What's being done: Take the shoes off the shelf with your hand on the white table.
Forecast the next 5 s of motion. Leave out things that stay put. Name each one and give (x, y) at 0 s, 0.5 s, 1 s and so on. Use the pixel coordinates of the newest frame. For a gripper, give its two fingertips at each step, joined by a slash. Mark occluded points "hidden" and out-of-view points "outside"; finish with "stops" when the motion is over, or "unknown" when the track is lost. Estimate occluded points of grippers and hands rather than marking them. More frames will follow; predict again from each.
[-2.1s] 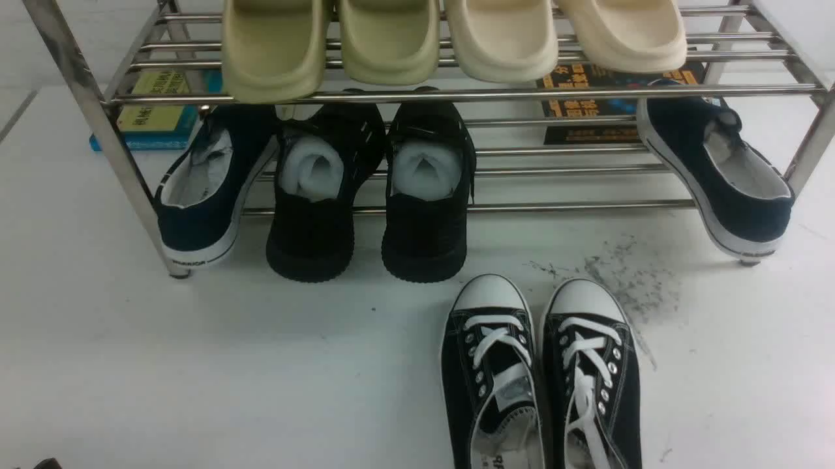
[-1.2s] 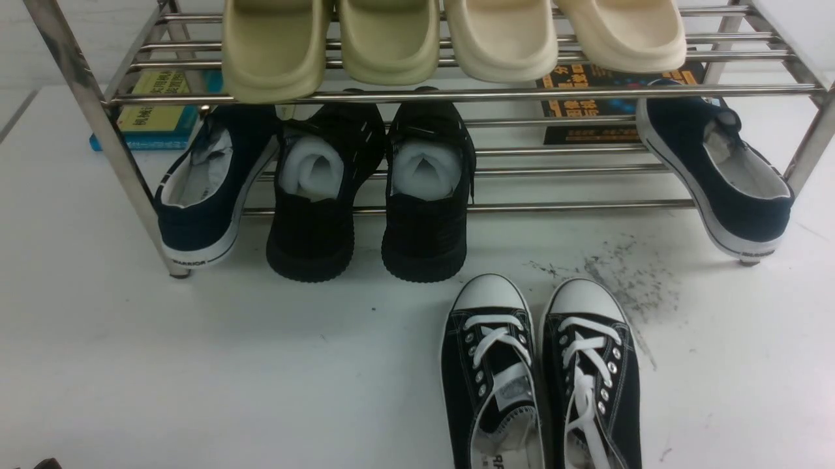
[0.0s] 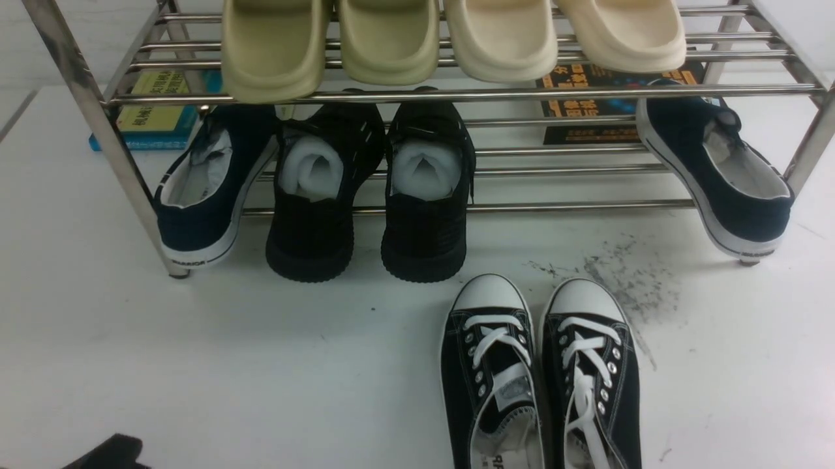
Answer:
black knit sneaker: (322, 188) (322, 188) (322, 188) (322, 188) (322, 188) (322, 187) (322, 186) (322, 185) (316, 190) (316, 210) (296, 275)
robot's left gripper: outside/(120, 447) (111, 437)/(111, 437) (107, 332)/(116, 329) (178, 228)/(233, 214) (235, 187)/(285, 180) (245, 192)/(295, 183) (221, 171)/(272, 158) (254, 184)/(299, 169) (277, 178)/(282, 176) (277, 210)/(278, 210) (312, 216)/(314, 216)

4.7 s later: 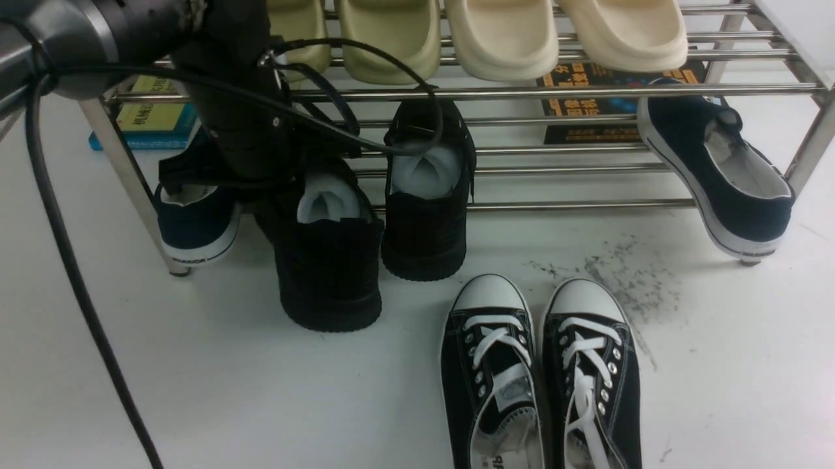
black knit sneaker: (321, 225) (279, 308) (263, 361) (289, 373) (304, 375) stops
robot's left gripper: (287, 216)/(288, 216) (301, 257)/(303, 257) (229, 383)/(231, 383) (280, 387)/(282, 386) (262, 427)/(265, 427) (220, 359)/(269, 348) (329, 191)/(379, 170) (395, 204)/(439, 191) (368, 172)/(413, 160) (389, 195)/(426, 188) (419, 158)/(420, 158)

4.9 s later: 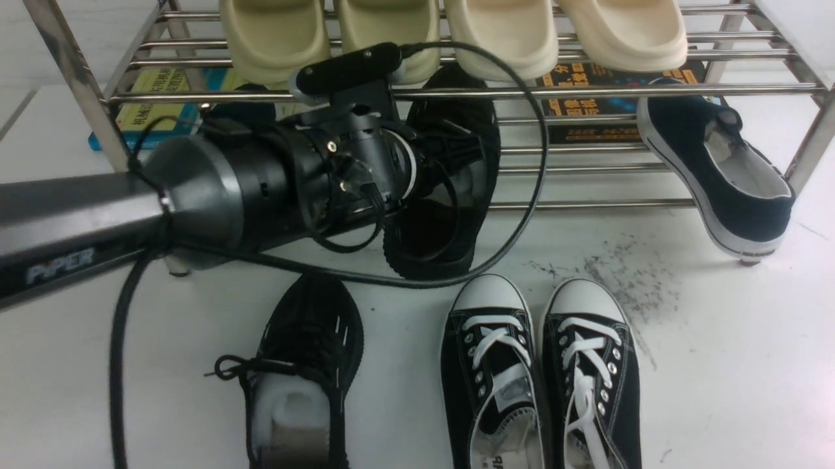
black knit sneaker: (303, 375) (301, 375) (300, 375) (275, 375) (247, 374) stops
black knit sneaker: (445, 175) (421, 266) (397, 358) (389, 373) (383, 377) stops
robot's left gripper: (417, 163)/(418, 163) (395, 279)/(397, 279) (339, 395)/(340, 394) (281, 366)/(283, 366) (345, 377)/(347, 377) (343, 411)/(376, 403) (262, 332)/(304, 323) (76, 311)/(76, 311) outside (132, 463)/(133, 463) outside

